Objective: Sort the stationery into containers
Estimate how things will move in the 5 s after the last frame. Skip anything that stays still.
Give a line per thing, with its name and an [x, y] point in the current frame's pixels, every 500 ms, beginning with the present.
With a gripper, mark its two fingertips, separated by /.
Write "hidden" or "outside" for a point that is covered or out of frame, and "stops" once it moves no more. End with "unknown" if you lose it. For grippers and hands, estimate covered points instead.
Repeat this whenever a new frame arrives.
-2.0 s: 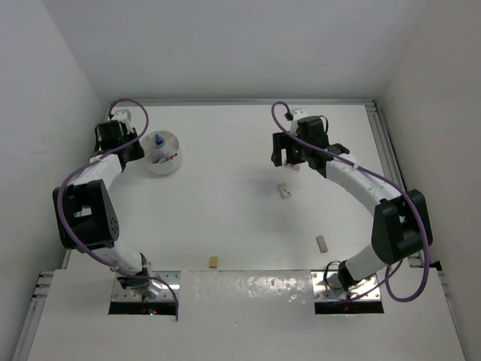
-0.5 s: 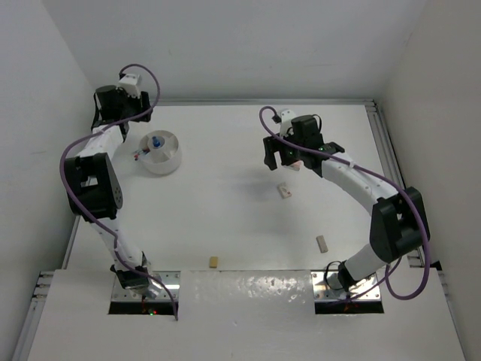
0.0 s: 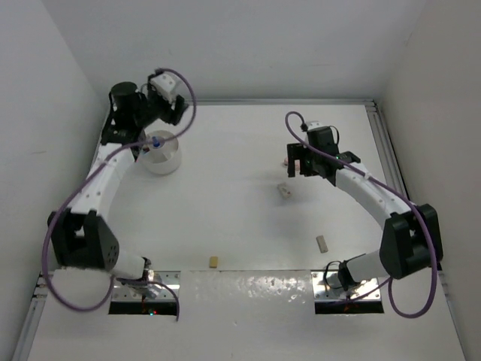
yellow eraser: [213, 262] [213, 262] [213, 262] hidden hidden hidden hidden hidden [163, 159] stops
robot's left gripper: [174, 92]/[189, 104] [215, 191]/[210, 207] [219, 244]/[206, 253] [219, 261]/[206, 269] [221, 258]/[216, 261] [222, 196]/[222, 201] [160, 134]/[166, 137] [159, 141]/[164, 144] [161, 147]/[166, 150] [153, 151]/[157, 154] [154, 153]/[159, 156]
robot's right gripper: [289, 170]/[312, 168] [294, 193]/[317, 193] [286, 200]/[310, 198] [284, 207]/[307, 204] [287, 207]/[310, 204] [284, 201]/[308, 198] [269, 171]/[292, 167] [265, 168]/[287, 165] [264, 161]/[287, 157] stops

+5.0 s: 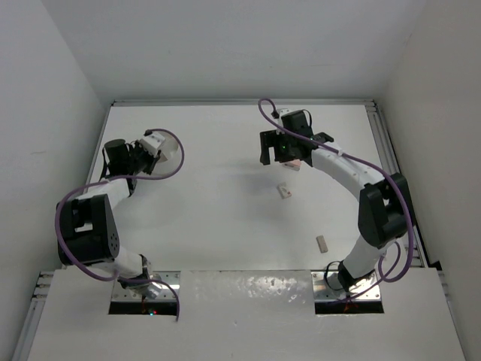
grey eraser: [322, 244] [322, 244] [322, 244] [322, 244] [322, 244] hidden [232, 168] [212, 173] [207, 172] hidden hidden
robot's left gripper: [154, 152]/[159, 156] [152, 150]/[161, 157] [152, 145]/[162, 153] [164, 137]/[175, 147] [161, 135]/[174, 145] [178, 140]/[192, 157] [202, 157]/[208, 182] [207, 164]/[211, 181] [207, 169]/[209, 175] [150, 139]/[156, 139] [144, 150]/[150, 149]
robot's right gripper: [262, 160]/[284, 155] [261, 158]/[282, 154] [270, 170]/[292, 166] [313, 242]/[338, 246] [317, 245]/[323, 246] [286, 200]/[289, 198] [227, 170]/[228, 167] [213, 177]/[213, 173] [211, 178]/[212, 169] [221, 173]/[235, 149] [226, 161]/[242, 139]

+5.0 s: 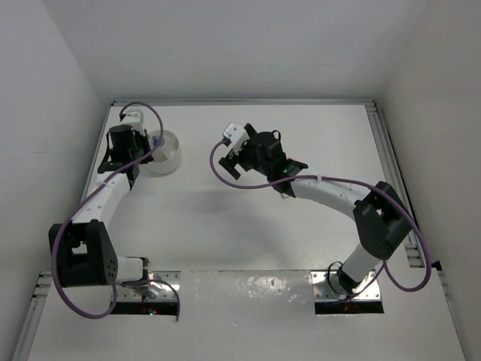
pink mini stapler: [292, 163] hidden hidden [292, 163] [292, 163] [292, 162] [288, 163] [287, 163] [234, 153] [214, 161] [211, 159]
robot's left gripper: [143, 150]/[149, 149] [150, 148]/[155, 148] [149, 151]/[159, 151] [160, 141]/[172, 143] [172, 134]/[184, 138] [172, 132]/[185, 137] [177, 133]/[189, 139] [177, 133]/[189, 139] [205, 147]/[212, 170] [207, 158]/[210, 170] [206, 159]/[209, 167]
robot's right gripper: [225, 162]/[241, 140] [228, 159]/[246, 138] [244, 159]/[264, 141] [301, 164]/[318, 151] [299, 174]/[306, 162] [296, 170]/[299, 166] [292, 171]/[295, 164] [289, 168]/[291, 164] [239, 151]/[240, 145] [213, 167]/[213, 160] [212, 169]/[213, 157]

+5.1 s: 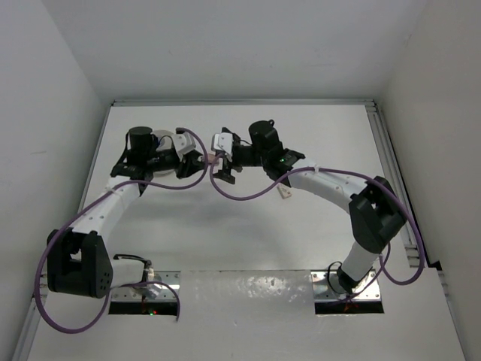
pink mini stapler: [210, 159] [175, 140] [171, 140] [173, 143] hidden hidden hidden hidden hidden hidden hidden
robot's left gripper: [204, 157]/[207, 165] [170, 143]/[177, 147] [160, 142]/[168, 144] [163, 145]/[171, 147] [160, 146]/[168, 148] [162, 141]/[169, 142] [164, 143]/[172, 144] [164, 150]/[171, 151] [162, 152]/[172, 153] [164, 145]/[177, 147] [182, 139]/[193, 144]
robot's right gripper: [211, 174]/[214, 146] [216, 164]/[226, 138] [225, 173]/[236, 148] [231, 175]/[244, 151] [233, 174]/[245, 150] [234, 177]/[246, 153] [237, 178]/[249, 155] [237, 178]/[249, 155] [237, 179]/[249, 156] [262, 172]/[273, 163] [281, 194]/[295, 187]

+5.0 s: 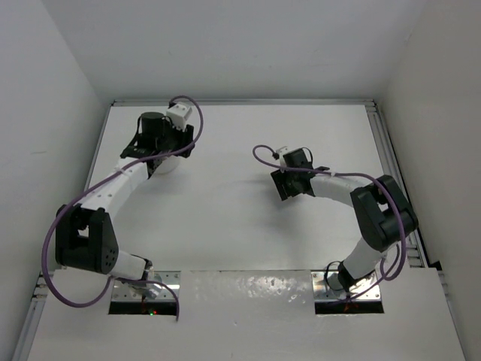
small white staple box: hidden hidden [218, 159] [216, 164] [212, 169] hidden hidden hidden hidden hidden hidden
robot's left gripper: [182, 139]/[193, 144] [186, 138]/[198, 146] [210, 155]/[209, 179] [209, 152]/[207, 173] [209, 159]/[208, 171] [206, 165]/[206, 169] [181, 148]/[184, 151] [161, 152]/[164, 153] [163, 149]/[167, 150] [156, 144]/[172, 148] [145, 110]/[168, 114]
robot's right gripper: [281, 194]/[295, 188] [283, 194]/[286, 193] [233, 161]/[235, 156] [222, 171]/[222, 167] [215, 173]/[216, 169] [212, 176]/[214, 165] [232, 151]/[247, 139] [237, 156]/[253, 142] [238, 156]/[254, 142] [240, 160]/[255, 146] [252, 154]/[272, 142]

